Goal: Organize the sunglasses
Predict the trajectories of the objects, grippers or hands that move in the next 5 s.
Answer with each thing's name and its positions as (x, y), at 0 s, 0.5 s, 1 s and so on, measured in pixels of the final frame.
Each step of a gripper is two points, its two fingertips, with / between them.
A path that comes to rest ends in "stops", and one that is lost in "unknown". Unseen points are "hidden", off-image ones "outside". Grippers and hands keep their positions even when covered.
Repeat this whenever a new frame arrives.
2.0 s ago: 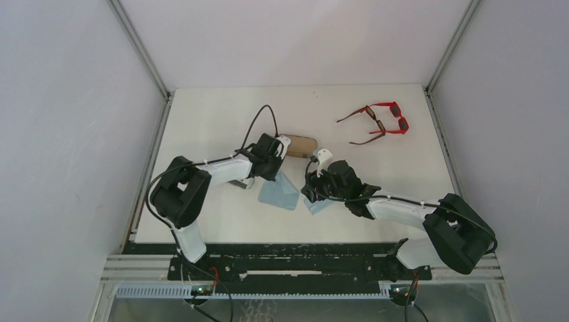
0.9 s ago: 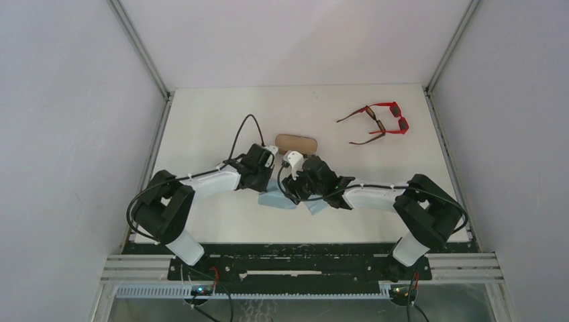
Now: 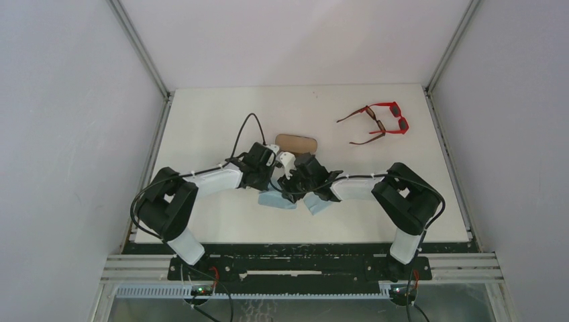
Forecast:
right gripper: (293, 202)/(282, 190) (295, 199)/(285, 190) (296, 198)/(287, 189) (294, 196)/(285, 188) (292, 196)/(282, 187) (293, 195)/(283, 188) (294, 194)/(285, 187) (296, 192)/(288, 185) (298, 193)/(291, 187) (301, 196)/(294, 190) (302, 196)/(295, 190)

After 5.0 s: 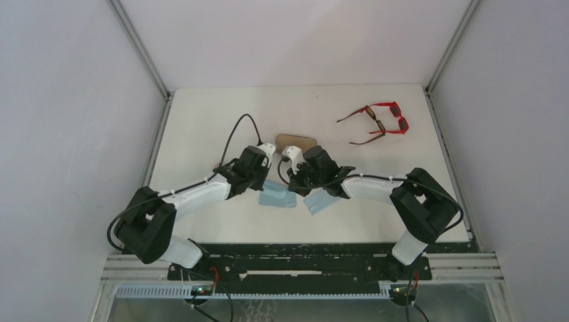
left gripper: (261, 190)/(264, 189) (264, 189)/(267, 187) (267, 187)/(269, 185) (265, 193)/(268, 191) (265, 197)/(268, 195) (265, 199)/(268, 197) (265, 201)/(268, 199) (264, 204)/(267, 202) (262, 207)/(265, 204) (257, 199)/(262, 186) (263, 189)/(267, 176)
right gripper: (302, 196)/(295, 190) (304, 196)/(297, 189) (306, 194)/(300, 188) (304, 196)/(298, 191) (302, 199)/(297, 194) (301, 202)/(296, 198) (300, 204)/(296, 201) (300, 206)/(295, 203) (300, 208)/(294, 205) (304, 198)/(296, 192) (303, 197)/(296, 192)

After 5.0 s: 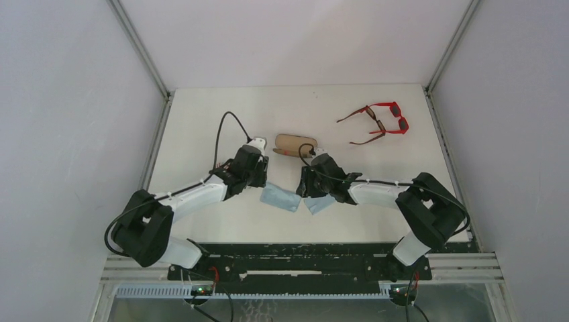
light blue cleaning cloth: (281, 197) (281, 197) (281, 197) (281, 197) (281, 197) (283, 197) (284, 195) (284, 195) (284, 195) (285, 192) (289, 176)
left gripper: (263, 188)/(268, 175) (264, 188)/(268, 177) (264, 189)/(268, 177) (263, 189)/(268, 177) (263, 188)/(268, 177) (263, 187)/(268, 177) (267, 190)/(271, 183) (268, 188)/(273, 182) (268, 187)/(271, 184) (269, 185)/(272, 181) (270, 175)/(274, 170)
right gripper: (303, 197)/(296, 192) (302, 197)/(295, 194) (300, 197)/(293, 194) (301, 198)/(294, 194) (302, 198)/(297, 196) (304, 196)/(300, 194) (304, 191)/(300, 189) (304, 191)/(300, 189) (304, 191)/(300, 188) (304, 188)/(301, 185) (306, 172)/(303, 168)

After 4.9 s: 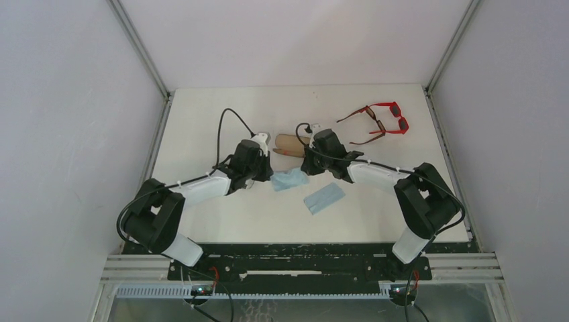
light blue cleaning cloth: (289, 180) (291, 156) (292, 145) stops
left gripper: (269, 178)/(273, 173) (274, 154)/(277, 148) (275, 139)/(279, 134) (278, 141)/(281, 136) (279, 141)/(283, 136) (279, 141)/(284, 134) (279, 141)/(284, 133) (278, 141)/(284, 132) (271, 144)/(275, 132) (252, 156)/(258, 141) (228, 170)/(236, 147)
right gripper: (306, 174)/(302, 170) (308, 158)/(305, 154) (310, 149)/(307, 144) (312, 145)/(310, 142) (313, 145)/(310, 141) (314, 146)/(311, 141) (316, 148)/(311, 141) (317, 146)/(313, 139) (326, 144)/(321, 133) (346, 155)/(337, 137) (358, 176)/(351, 156)

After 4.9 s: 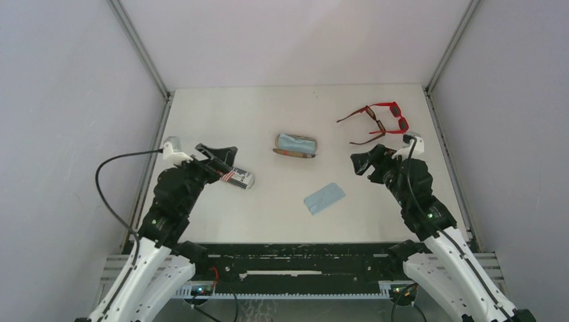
red sunglasses: (391, 117) (391, 117) (391, 117) (391, 117) (391, 117) (391, 117) (391, 118) (390, 118) (391, 120) (394, 126) (395, 130)
left gripper: (230, 171)/(237, 148) (213, 166)/(226, 138) (211, 161)/(222, 131) (210, 155)/(218, 123) (211, 148)/(216, 116) (211, 145)/(217, 112) (213, 146)/(219, 113) (215, 149)/(222, 118) (217, 149)/(225, 119) (220, 149)/(228, 120) (222, 150)/(230, 122)
right gripper: (358, 175)/(350, 156) (359, 179)/(354, 161) (370, 164)/(363, 150) (380, 149)/(372, 139) (394, 144)/(385, 133) (400, 136)/(389, 122) (401, 131)/(390, 116) (398, 128)/(387, 116) (397, 129)/(386, 120) (400, 137)/(390, 129) (407, 139)/(396, 126)

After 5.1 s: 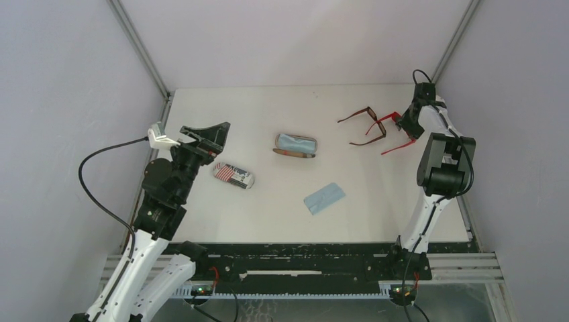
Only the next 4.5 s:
red sunglasses: (396, 131) (396, 131) (396, 131) (395, 133) (396, 133) (388, 134) (354, 139) (326, 183) (317, 194) (317, 195)
left gripper: (222, 150)/(230, 123) (222, 151)/(230, 123) (222, 151)/(230, 124) (222, 151)/(230, 124) (223, 152)/(231, 125) (226, 157)/(234, 133) (236, 172)/(245, 154) (233, 185)/(237, 174) (233, 186)/(236, 175) (229, 185)/(234, 168)
right gripper: (409, 138)/(397, 125) (410, 140)/(397, 127) (410, 145)/(397, 132) (409, 151)/(399, 141) (411, 151)/(404, 143) (405, 152)/(399, 144) (374, 160)/(370, 154) (347, 198)/(343, 194) (335, 208)/(330, 203) (333, 201)/(327, 193)

